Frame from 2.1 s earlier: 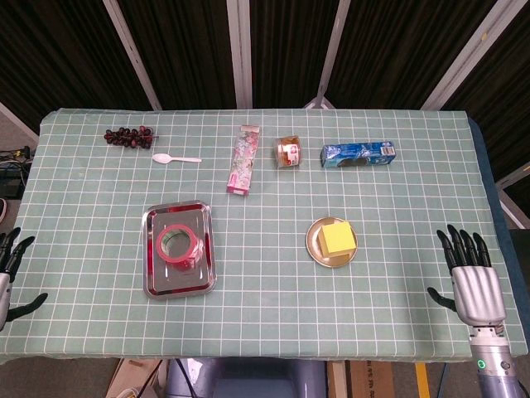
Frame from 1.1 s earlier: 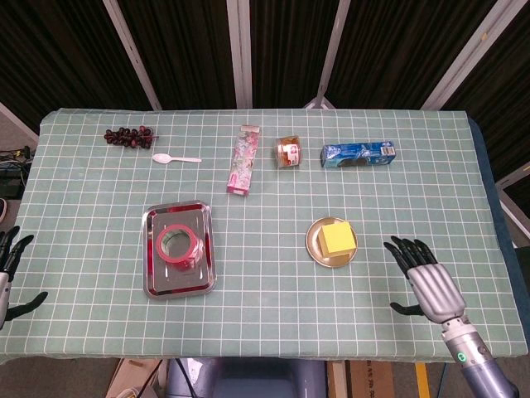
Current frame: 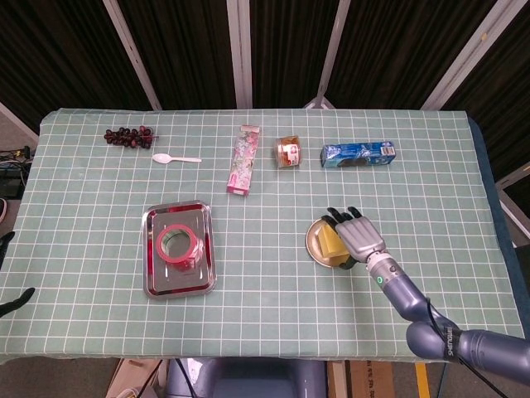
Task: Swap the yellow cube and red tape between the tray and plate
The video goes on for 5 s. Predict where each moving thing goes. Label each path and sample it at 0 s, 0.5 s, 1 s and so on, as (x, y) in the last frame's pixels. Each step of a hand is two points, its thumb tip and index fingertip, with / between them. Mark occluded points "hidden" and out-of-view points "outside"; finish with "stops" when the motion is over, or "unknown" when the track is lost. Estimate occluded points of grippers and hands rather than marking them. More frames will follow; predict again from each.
yellow cube: (335, 240) (335, 235) (295, 227) (271, 224) (264, 221) stops
red tape roll: (177, 245) (177, 245) (177, 245) (177, 245) (177, 245) (177, 245) (177, 245) (177, 245) (182, 243) (185, 241) (216, 241)
left robot hand: (33, 289)/(14, 232) (39, 289)/(21, 233) (34, 286)/(14, 230) (32, 284)/(11, 228) (36, 283)/(16, 227) (59, 281)/(44, 221) (105, 271)/(110, 212) (152, 262)/(166, 211) (173, 266)/(195, 218) (176, 264)/(198, 222) (208, 265)/(231, 221)
right robot hand: (341, 265)/(322, 217) (334, 251)/(324, 217) (296, 242)/(285, 208) (271, 240)/(256, 199) (279, 241)/(262, 189) (360, 258)/(353, 199) (415, 294)/(421, 234) (419, 297)/(426, 237) (417, 295)/(426, 235) (414, 294)/(424, 234) (418, 291)/(431, 231)

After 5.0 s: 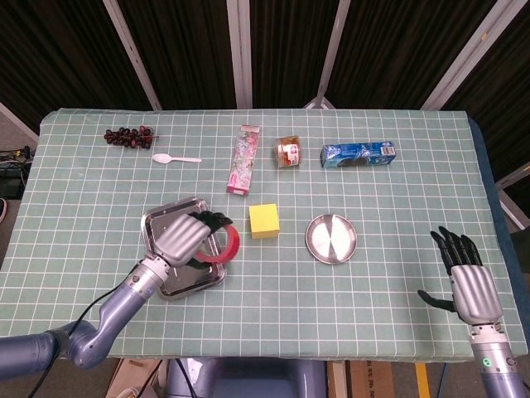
yellow cube: (264, 221) (264, 221) (266, 220) (266, 220) (266, 220) (266, 220) (267, 218) (194, 233) (187, 251) (184, 251) (182, 248)
red tape roll: (216, 241) (262, 263) (271, 275) stops
left robot hand: (208, 265)/(231, 221) (253, 283)/(281, 244) (265, 289)/(298, 246) (257, 257)/(287, 213) (261, 247)/(290, 204) (262, 240)/(287, 206) (266, 235)/(285, 207) (195, 247)/(212, 216) (173, 266)/(195, 229) (166, 269)/(191, 219) (87, 275)/(88, 218)
right robot hand: (418, 291)/(431, 231) (425, 290)/(440, 230) (429, 289)/(445, 230) (429, 289)/(445, 229) (430, 287)/(448, 228) (429, 287)/(446, 228) (429, 287)/(447, 228) (422, 289)/(437, 231) (419, 290)/(434, 231) (417, 294)/(429, 235) (370, 307)/(362, 249)

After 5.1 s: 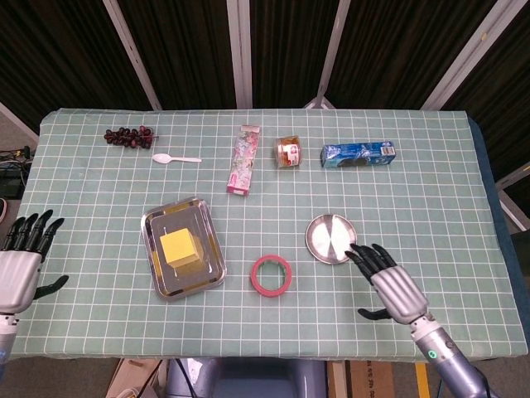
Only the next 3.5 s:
red tape roll: (271, 275) (271, 275) (271, 275) (271, 277) (288, 260) (317, 235) (340, 232) (335, 236)
left robot hand: (67, 277)/(63, 219) (59, 276)/(50, 220) (54, 273)/(42, 217) (52, 272)/(37, 215) stops
right robot hand: (359, 310)/(345, 252) (299, 313)/(269, 260) (278, 313)/(247, 265) (271, 305)/(242, 259) (285, 282)/(262, 238) (312, 257)/(293, 212) (340, 252)/(318, 210) (333, 256)/(311, 211)

